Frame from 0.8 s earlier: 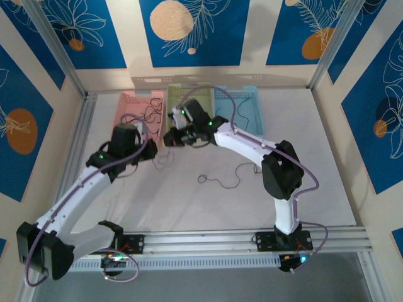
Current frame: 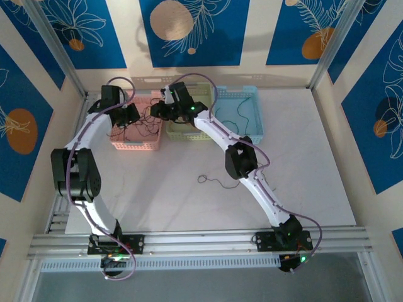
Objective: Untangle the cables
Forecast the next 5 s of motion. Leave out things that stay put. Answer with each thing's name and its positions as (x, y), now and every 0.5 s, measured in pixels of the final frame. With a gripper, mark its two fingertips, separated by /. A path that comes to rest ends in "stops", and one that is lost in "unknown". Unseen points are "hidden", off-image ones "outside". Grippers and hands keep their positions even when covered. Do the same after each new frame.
black cable: (238, 177) (238, 177) (238, 177) (238, 177) (233, 169) (227, 158) (220, 148) (211, 138) (203, 127) (195, 118) (193, 117)
robot's left gripper: (137, 117)/(138, 116) (129, 116)/(139, 111) (130, 149)/(141, 146) (134, 163)/(145, 160) (134, 163)/(145, 160) (134, 163)/(146, 161) (138, 162)/(149, 160) (156, 156)/(167, 157) (178, 135)/(190, 148) (189, 136)/(189, 136) (183, 132)/(196, 144)
robot's right gripper: (148, 113)/(151, 114) (152, 106)/(160, 108) (224, 126)/(234, 129) (253, 159)/(265, 165) (254, 168)/(262, 172) (249, 153)/(249, 153) (228, 115)/(228, 115) (197, 80)/(197, 80) (189, 74)/(189, 74) (192, 82)/(192, 82) (194, 85)/(194, 85)

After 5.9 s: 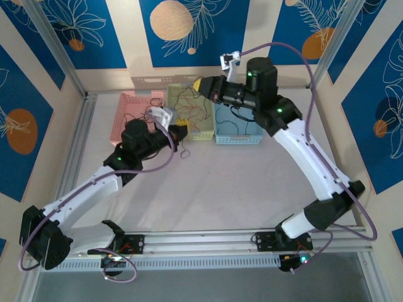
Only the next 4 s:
black cable: (188, 114) (166, 118) (145, 121) (144, 122) (144, 122) (144, 122) (144, 121) (144, 119) (144, 117)
robot's left gripper: (189, 122)/(189, 123) (154, 95)/(154, 95) (132, 106)/(142, 105) (115, 115)/(132, 112) (109, 156)/(130, 149) (101, 159)/(124, 152) (103, 159)/(126, 154) (116, 153)/(138, 153) (119, 141)/(141, 142)
robot's right gripper: (194, 86)/(194, 86) (159, 91)/(159, 91) (144, 105)/(150, 109) (151, 102)/(162, 104) (198, 141)/(210, 139) (256, 151)/(270, 152) (270, 149)/(283, 152) (260, 149)/(273, 149) (255, 138)/(276, 137)

